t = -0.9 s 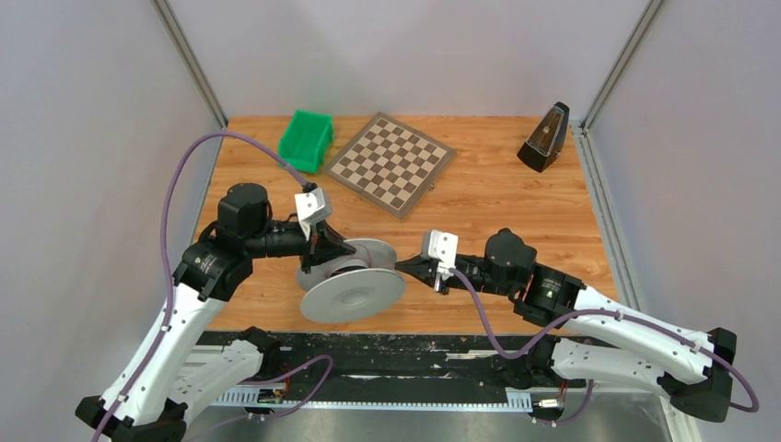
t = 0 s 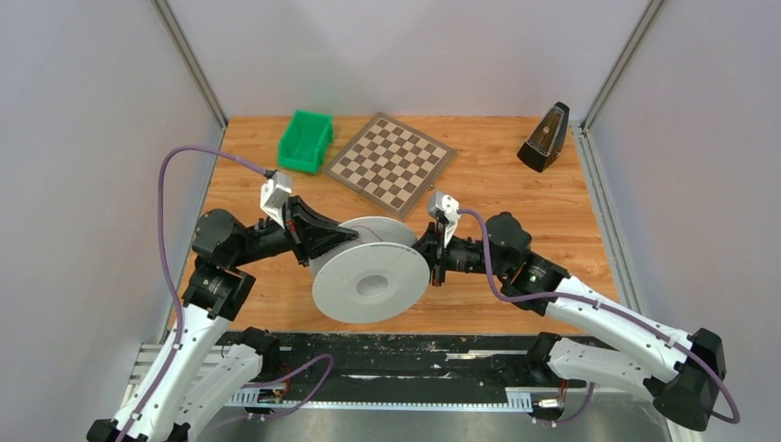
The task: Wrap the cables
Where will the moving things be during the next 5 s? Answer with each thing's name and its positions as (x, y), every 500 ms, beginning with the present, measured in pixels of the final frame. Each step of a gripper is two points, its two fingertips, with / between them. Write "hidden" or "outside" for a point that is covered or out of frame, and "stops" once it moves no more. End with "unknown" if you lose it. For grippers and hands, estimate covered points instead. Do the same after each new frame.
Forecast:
white perforated cable spool: (369, 270) (372, 252) (369, 219) (366, 213) (365, 213) (367, 217) (371, 222) (375, 231) (380, 243) (383, 250) (384, 251)
robot's left gripper: (357, 230)/(357, 230) (351, 214)/(351, 214) (336, 192)/(336, 192) (331, 195)/(331, 195) (333, 201)/(333, 201) (333, 201)/(333, 201) (337, 203)/(337, 203) (343, 207)/(343, 207) (359, 217)/(359, 217) (366, 221)/(366, 221) (368, 222)/(368, 222)
robot's right gripper: (388, 267)/(389, 266) (388, 255)/(388, 254) (385, 224)/(386, 224) (384, 219)/(385, 219) (384, 224)/(385, 225) (389, 231)/(389, 232) (404, 228)/(405, 229) (432, 207)/(434, 210) (437, 223)/(440, 220) (425, 238)/(425, 236) (420, 237)/(420, 236)

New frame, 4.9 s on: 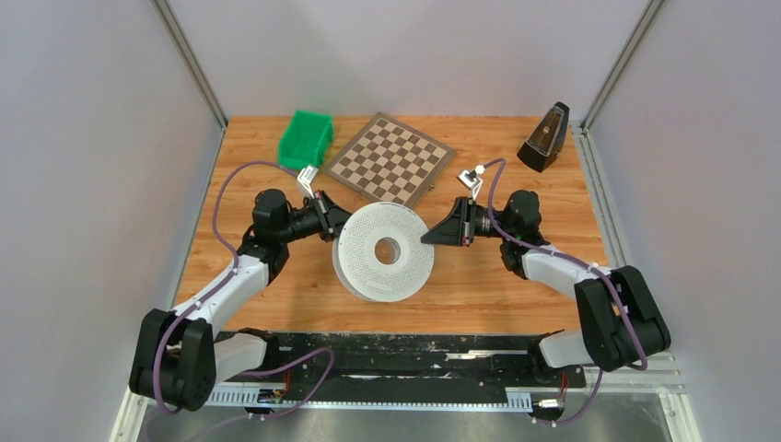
white perforated cable spool: (383, 252) (386, 251) (388, 251) (394, 251) (400, 251) (406, 250) (413, 253) (421, 256) (425, 259) stops
robot's left gripper: (367, 222)/(367, 222) (366, 218)/(366, 218) (360, 220)/(360, 219) (359, 228)/(360, 227) (356, 231)/(357, 229) (350, 229)/(351, 228) (347, 231)/(348, 230) (329, 229)/(333, 229) (321, 231)/(329, 233) (313, 230)/(335, 237) (304, 227)/(329, 235)
robot's right gripper: (421, 237)/(421, 236) (420, 232)/(419, 232) (425, 229)/(425, 230) (431, 229)/(431, 229) (436, 228)/(436, 229) (441, 224)/(440, 225) (445, 219)/(445, 219) (452, 227)/(452, 228) (457, 231)/(456, 239) (482, 193)/(494, 209) (512, 197)/(545, 208)

